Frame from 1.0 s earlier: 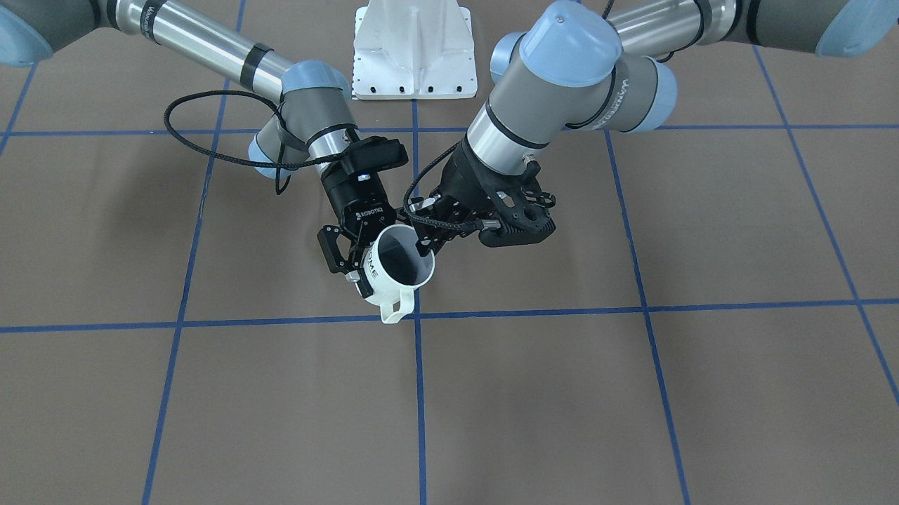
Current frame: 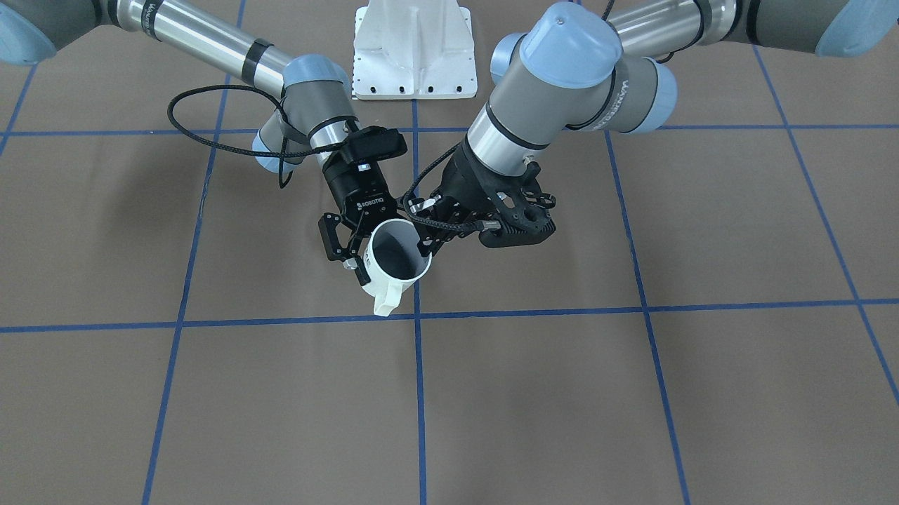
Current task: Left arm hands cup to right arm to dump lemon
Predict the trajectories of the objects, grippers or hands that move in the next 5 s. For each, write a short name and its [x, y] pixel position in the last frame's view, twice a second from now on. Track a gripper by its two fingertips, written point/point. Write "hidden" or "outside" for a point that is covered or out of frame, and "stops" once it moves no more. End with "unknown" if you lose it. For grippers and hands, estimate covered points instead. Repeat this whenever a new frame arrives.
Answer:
white mug: [393, 262] [393, 263] [393, 263] [397, 267] [403, 272] [410, 278] [470, 292] [546, 293] [621, 271] [696, 248] [730, 238]
robot's left gripper: [425, 252]/[421, 252] [426, 253]/[423, 253] [427, 253]/[424, 253] [427, 253]/[424, 254] [427, 253]/[425, 254] [438, 262]/[435, 262] [495, 284]/[493, 285] [584, 291]/[582, 292] [683, 273]/[680, 273] [743, 244]/[741, 244] [766, 228]/[764, 228]
robot's right gripper: [422, 264]/[370, 284] [417, 258]/[364, 278] [415, 258]/[362, 278] [412, 259]/[358, 279] [408, 240]/[354, 259] [387, 217]/[330, 235] [348, 247]/[281, 262] [292, 316]/[215, 338] [192, 361]/[106, 385] [98, 355]/[9, 379] outside

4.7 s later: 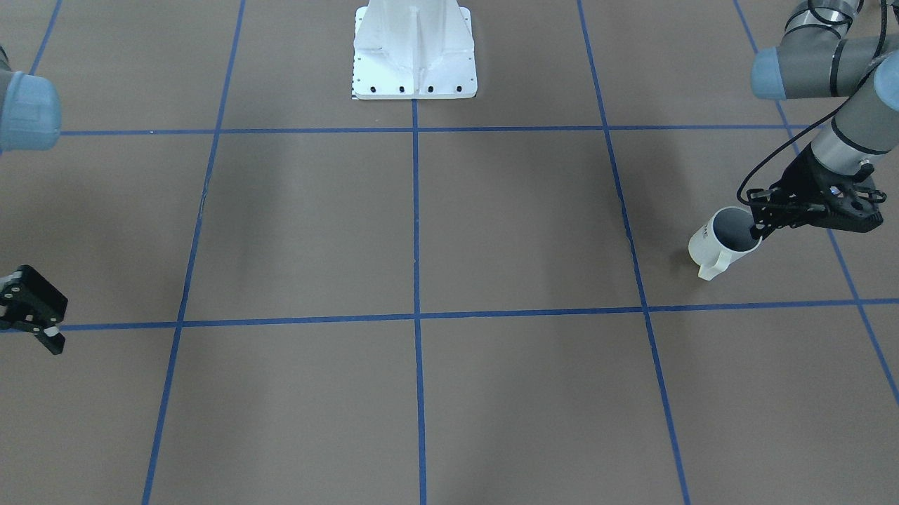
white mug: [723, 240] [734, 236] [743, 233] stops
robot's left gripper: [756, 237]/[753, 236] [769, 227]/[766, 227] [812, 228]/[776, 223] outside/[887, 202] outside stops
robot's right gripper: [59, 348]/outside outside outside outside outside outside outside outside outside outside outside

